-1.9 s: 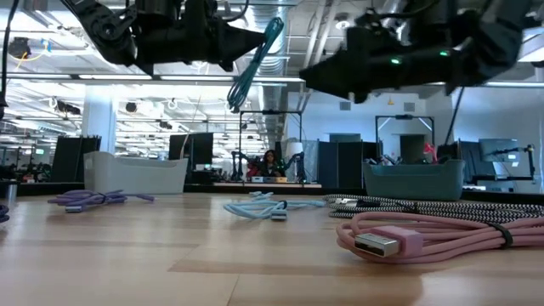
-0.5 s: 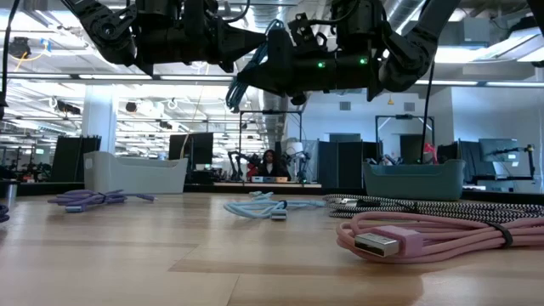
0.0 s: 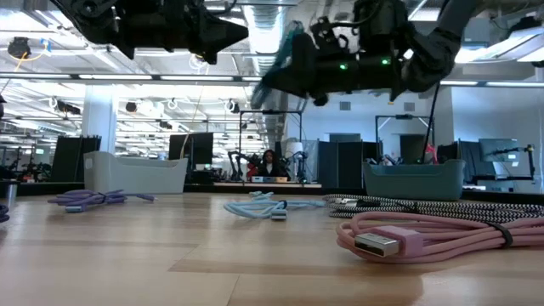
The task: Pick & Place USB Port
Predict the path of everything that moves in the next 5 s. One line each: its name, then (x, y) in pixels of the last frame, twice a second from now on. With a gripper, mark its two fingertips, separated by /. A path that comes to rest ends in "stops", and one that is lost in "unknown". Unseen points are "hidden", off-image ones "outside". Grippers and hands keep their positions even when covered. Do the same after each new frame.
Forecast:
teal coiled USB cable: (277, 65) (350, 75) (383, 109) (401, 138) (408, 147) hidden hidden hidden hidden hidden hidden
robot's left gripper: (246, 34)/(246, 32) (230, 47)/(228, 43) (225, 57)/(223, 53) (225, 57)/(223, 53) (224, 58)/(223, 54) (224, 59)/(222, 55) (224, 60)/(222, 55) (223, 63)/(221, 59) (223, 62)/(221, 58) (224, 63)/(222, 59) (239, 91)/(236, 89)
robot's right gripper: (265, 81)/(265, 82) (340, 93)/(340, 93) (384, 126)/(385, 126) (405, 151)/(405, 151) (415, 164)/(415, 164) (420, 172)/(423, 171) (411, 168)/(417, 165) (344, 122)/(348, 123) (316, 87)/(319, 92) (304, 61)/(306, 67) (317, 15)/(315, 19)

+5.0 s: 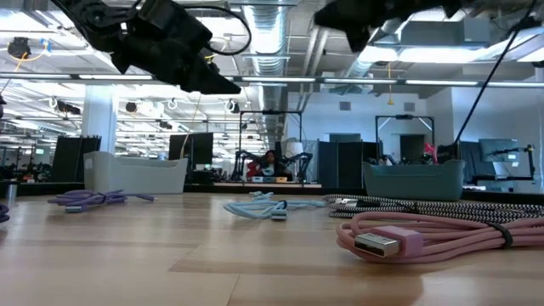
robot's left gripper: (239, 91)/(236, 89) (255, 95)/(252, 95) (260, 138)/(256, 142) (263, 137)/(258, 142) (283, 152)/(278, 158) (264, 165)/(263, 166) (270, 164)/(270, 164) (275, 161)/(269, 165) (250, 185)/(238, 191) (259, 196)/(249, 202) (269, 207)/(260, 212)
robot's right gripper: (317, 15)/(315, 19) outside outside outside outside outside outside outside outside outside (429, 1)/(429, 1)

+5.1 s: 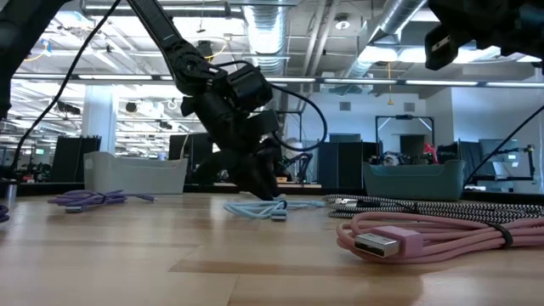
white coiled USB cable: (258, 198) (248, 196) (262, 137) (236, 129) (201, 132) (165, 136) hidden hidden hidden hidden hidden
robot's left gripper: (267, 208)/(260, 212) (265, 209)/(264, 209) (279, 142)/(279, 142) (266, 69)/(266, 69) (222, 74)/(222, 74) (189, 112)/(189, 112) (163, 146)/(163, 146) (163, 145)/(165, 147) (169, 136)/(174, 140) (170, 135)/(174, 139) (216, 89)/(216, 87)
robot's right gripper: (429, 0)/(429, 1) outside/(429, 0) outside/(429, 0) outside outside/(429, 0) outside/(429, 0) outside/(429, 0) outside/(429, 0) outside/(429, 0) (429, 9)/(428, 9) outside

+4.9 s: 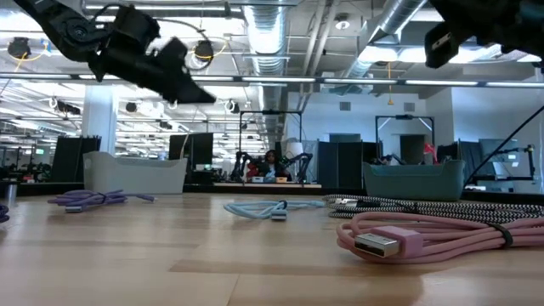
light blue coiled USB cable: (271, 209) (271, 209) (271, 209) (271, 209) (271, 209) (271, 209) (271, 209) (272, 209) (262, 203) (243, 195) (233, 152)
robot's left gripper: (213, 101)/(215, 99) (204, 43)/(201, 38) (180, 49)/(173, 41) (182, 39)/(175, 31) stops
robot's right gripper: outside outside (404, 51)/(404, 51) (389, 45)/(389, 45) (374, 53)/(374, 53) (317, 74)/(317, 75) (315, 150)/(311, 147) (301, 190)/(298, 184) (298, 204)/(295, 198) (298, 202)/(298, 202) (279, 131)/(279, 131)

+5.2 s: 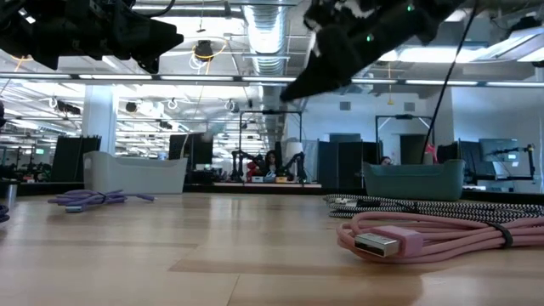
light blue coiled USB cable: (235, 114) (238, 98) (237, 83) (235, 70) (235, 64) (235, 65) (236, 69) (221, 106) (197, 120) (172, 126) (152, 137)
robot's left gripper: (182, 38)/(176, 31) (192, 63)/(187, 56) (194, 69)/(191, 63) (200, 77)/(195, 68) (203, 73)/(200, 66) (202, 69)/(202, 68) (202, 71)/(202, 71) (200, 96)/(200, 96) (172, 110)/(172, 110) (148, 109)/(148, 109) (122, 123)/(122, 123)
robot's right gripper: (282, 98)/(282, 98) (284, 83)/(284, 83) (275, 61)/(275, 61) (273, 54)/(273, 54) (270, 46)/(270, 46) (270, 46)/(270, 46) (269, 43)/(272, 44) (301, 31)/(306, 35) (340, 34)/(341, 40) (359, 45)/(361, 49) (376, 25)/(378, 29)

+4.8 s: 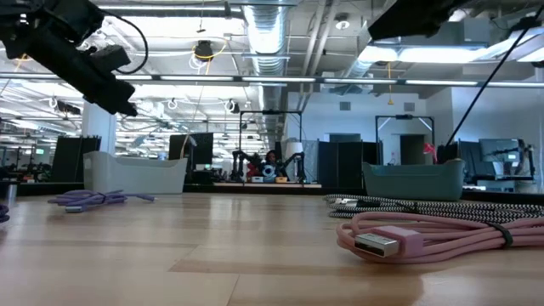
light blue coiled USB cable: (157, 130) (145, 148) (134, 162) hidden hidden hidden hidden hidden hidden hidden hidden
robot's left gripper: (135, 114)/(135, 114) (117, 139)/(117, 139) (115, 157)/(117, 158) (122, 149)/(129, 153) (164, 131)/(169, 130) (196, 92)/(197, 88) (207, 63)/(205, 57) (207, 53)/(203, 47) stops
robot's right gripper: (371, 31)/(373, 36) (379, 21)/(382, 25) (380, 21)/(382, 24) (379, 20)/(382, 24) (379, 21)/(381, 25) (378, 22)/(381, 25) (372, 34)/(376, 37) (363, 23)/(364, 30) (384, 44)/(385, 56) (416, 89)/(417, 102) (442, 162)/(442, 170)

